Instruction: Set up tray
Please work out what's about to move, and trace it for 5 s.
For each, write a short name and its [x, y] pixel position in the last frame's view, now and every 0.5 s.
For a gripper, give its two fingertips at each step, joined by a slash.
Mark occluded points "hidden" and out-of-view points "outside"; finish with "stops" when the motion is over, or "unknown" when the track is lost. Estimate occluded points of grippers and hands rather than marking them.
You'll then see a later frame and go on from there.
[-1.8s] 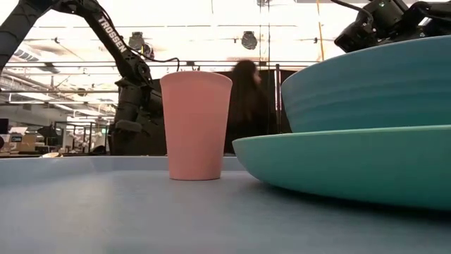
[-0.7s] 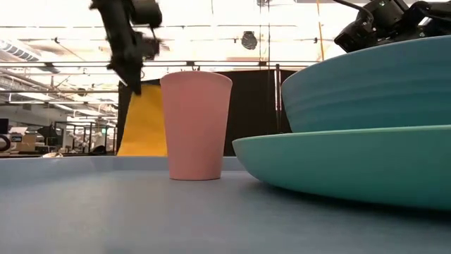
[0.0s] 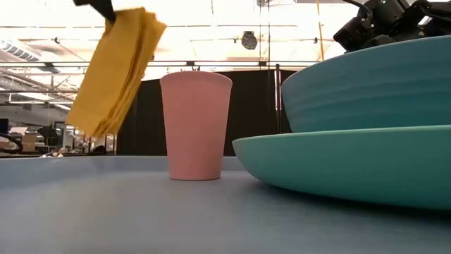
yellow cloth napkin: [117, 73] [102, 71] [74, 81] [62, 103] [60, 140] [69, 159] [68, 166] [67, 168] stops
robot's left gripper: [117, 23]/[117, 23] outside outside outside [33, 87]/[33, 87] [74, 126]/[74, 126] [79, 104]/[71, 97] [28, 74]/outside outside outside outside
robot's right gripper: [313, 92]/[313, 92] [313, 92]/[313, 92] [316, 89]/[316, 89] [317, 86]/[317, 86] [317, 86]/[317, 86] [317, 87]/[317, 87] [317, 87]/[317, 87] [317, 87]/[317, 87] [316, 84]/[316, 85] [313, 80]/[313, 80] [313, 80]/[313, 80]

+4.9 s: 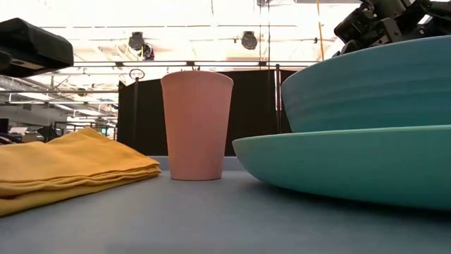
yellow cloth napkin: [67, 169] [66, 173] [65, 178] [65, 180] stops
robot's left gripper: outside outside outside outside outside [70, 33]/[54, 24] [137, 82]/[137, 82] [105, 108]/[105, 108] [48, 99]/[48, 99] [56, 124]/[72, 125] [17, 158]/[57, 164]
robot's right gripper: [313, 80]/[313, 80] [313, 80]/[313, 80] [313, 80]/[313, 80] [314, 81]/[314, 81] [314, 81]/[314, 81] [311, 73]/[310, 73] [309, 68]/[309, 68] [310, 77]/[310, 77] [312, 76]/[312, 76] [313, 81]/[313, 81] [315, 78]/[315, 78]

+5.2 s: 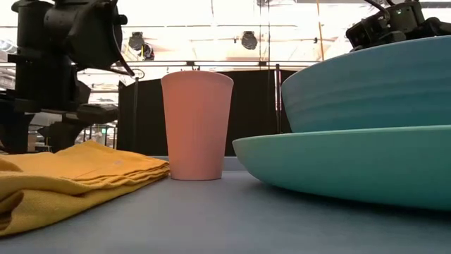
spoon with orange handle: hidden hidden hidden hidden hidden hidden hidden [76, 104] [79, 143] [86, 167] [88, 171]
robot's left gripper: [18, 165]/[53, 170] [27, 166]/[46, 169] [13, 164]/[33, 168] [14, 188]/[34, 190] [30, 177]/[33, 178] [62, 161]/[63, 161] [115, 82]/[116, 82] [121, 115]/[123, 114] [109, 144]/[111, 144] [101, 169]/[109, 167] [95, 144]/[122, 136]

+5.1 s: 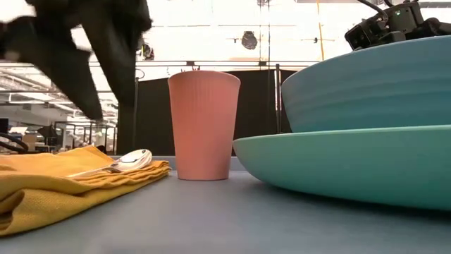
spoon with orange handle: [88, 171] [88, 171] [88, 171] [88, 171] [88, 171] [88, 171] [88, 171] [88, 171] [87, 171] [90, 170] [97, 171]
metal fork: hidden hidden hidden hidden hidden [30, 106] [65, 101] [59, 136] [63, 167] [66, 169] [68, 168]
robot's left gripper: [95, 120]/[122, 109] outside outside outside outside outside [95, 122]/[96, 122] [76, 148]/[78, 147] [62, 185]/[67, 184] [70, 178]/[76, 177] [70, 174]/[75, 174]

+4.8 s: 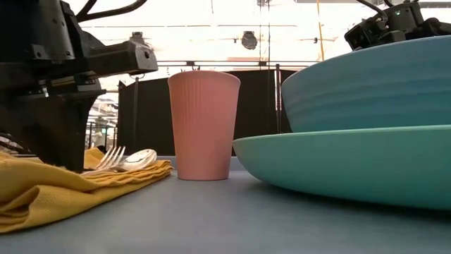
knife with cream handle: hidden hidden hidden hidden hidden hidden hidden hidden [39, 74] [54, 131] [46, 151]
robot's left gripper: [70, 174]/[74, 174] [74, 173]/[84, 171] [62, 153]/[92, 148] outside outside outside outside outside outside/[4, 74] [27, 136]/[36, 134] [12, 158]/[22, 157]

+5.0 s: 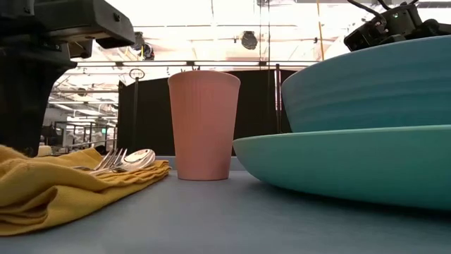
yellow cloth napkin: [65, 186] [65, 186] [63, 187] [60, 183] [58, 182] stops
knife with cream handle: [46, 151] [44, 152] hidden hidden [34, 170] stops
pink cup: [204, 125] [204, 125] [204, 125] [196, 125] [192, 125] stops
green plate: [359, 164] [359, 164] [359, 164] [351, 165] [346, 166] stops
blue bowl: [377, 95] [377, 95] [377, 95] [369, 94] [365, 93] stops
blue-grey tray: [225, 205] [225, 205] [225, 205] [218, 204] [214, 204] stops
robot's left gripper: [12, 158]/[22, 157] [4, 160]/[16, 159] outside/[0, 191] outside/[25, 190] outside/[23, 168] [54, 142]/[71, 142] [95, 137]/[95, 138] [81, 164]/[81, 164] [65, 175]/[65, 175] [136, 100]/[136, 100] [103, 65]/[103, 65]
robot's right gripper: [317, 87]/[317, 87] [317, 86]/[317, 87] [317, 86]/[317, 87] [318, 86]/[317, 87] [318, 86]/[317, 87] [318, 86]/[317, 87] [318, 86]/[317, 87] [317, 86]/[317, 87] [317, 87]/[317, 87] [318, 83]/[317, 84] [321, 76]/[321, 76]

